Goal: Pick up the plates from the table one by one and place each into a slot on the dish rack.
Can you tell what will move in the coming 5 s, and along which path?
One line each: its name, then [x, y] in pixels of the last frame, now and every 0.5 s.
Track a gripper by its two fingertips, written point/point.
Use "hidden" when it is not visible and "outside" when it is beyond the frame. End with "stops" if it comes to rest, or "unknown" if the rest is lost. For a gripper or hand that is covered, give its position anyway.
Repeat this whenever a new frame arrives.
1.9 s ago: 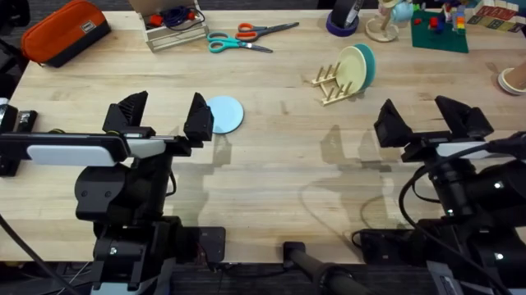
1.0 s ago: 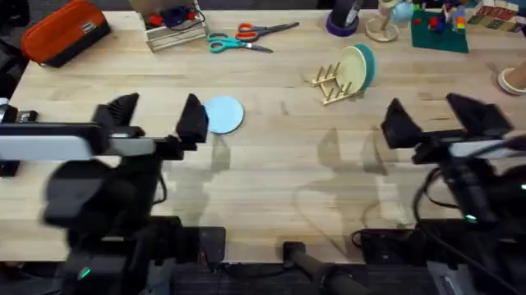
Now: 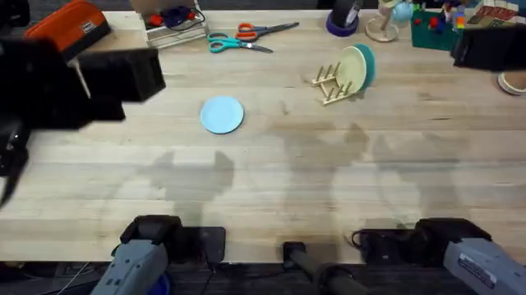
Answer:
robot's left gripper: [66, 60]/[143, 59] [94, 41]/[162, 39] [150, 48]/[150, 48] [170, 71]/[170, 70] [184, 95]/[184, 95] [199, 108]/[199, 108] [206, 114]/[206, 114] stops
robot's right gripper: [461, 48]/outside [450, 34]/[517, 29] [449, 34]/[517, 29] [449, 34]/[517, 29] [449, 34]/[517, 29] [449, 34]/[517, 29] [449, 34]/[517, 29] [415, 19]/[466, 23] [326, 37]/[366, 50] [266, 78]/[302, 85] [234, 93]/[268, 99]

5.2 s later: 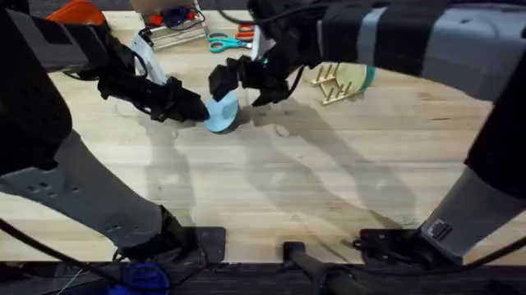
light blue plate: [220, 111] [220, 111] [220, 111] [220, 111] [219, 111] [219, 109] [231, 109] [250, 96] [282, 76] [349, 35] [392, 23]
robot's left gripper: [206, 114]/[206, 114] [206, 114]/[206, 114] [206, 114]/[206, 114] [206, 114]/[206, 114] [206, 114]/[206, 114] [205, 114]/[205, 114] [202, 118]/[202, 118] [182, 105]/[182, 105] [178, 102]/[178, 102] [168, 110]/[177, 109] [151, 112]/[194, 108]
robot's right gripper: [221, 98]/[254, 102] [209, 99]/[242, 103] [208, 104]/[241, 110] [208, 104]/[241, 110] [210, 105]/[239, 110] [223, 105]/[223, 105] [232, 110]/[232, 110] [255, 90]/[255, 90] [286, 68]/[286, 68] [354, 26]/[354, 26] [415, 4]/[416, 4]

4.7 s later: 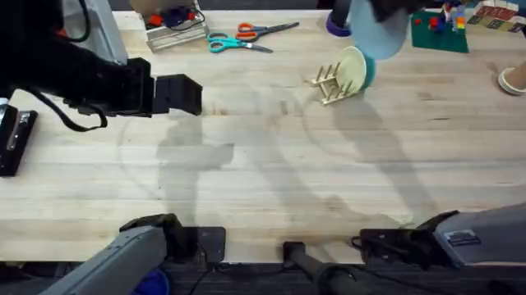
light blue plate: [379, 23] [400, 23] [410, 25] [405, 27] [411, 21] [400, 21] [375, 29] [359, 41] [348, 46] [344, 52] [339, 59]
robot's right gripper: [385, 14]/[385, 13] [419, 10]/[419, 9] [416, 14]/[416, 14] [411, 16]/[412, 16] [421, 11]/[422, 10] [410, 11]/[410, 11] [380, 23]/[380, 23] [367, 37]/[367, 36] [353, 38]/[353, 38] [346, 49]/[346, 49] [339, 60]/[339, 60]

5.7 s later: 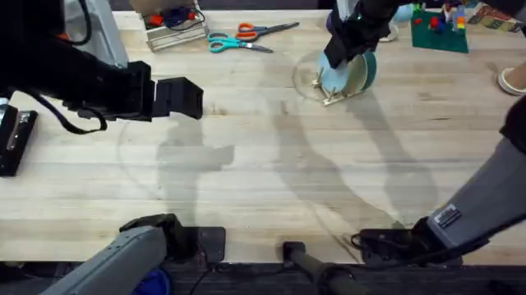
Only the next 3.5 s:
robot's right gripper: [337, 64]/[337, 64] [336, 67]/[337, 66] [332, 72]/[339, 69] [327, 73]/[343, 67] [328, 64]/[346, 56] [343, 33]/[373, 18] [378, 40]/[433, 15] [423, 63]/[491, 35]

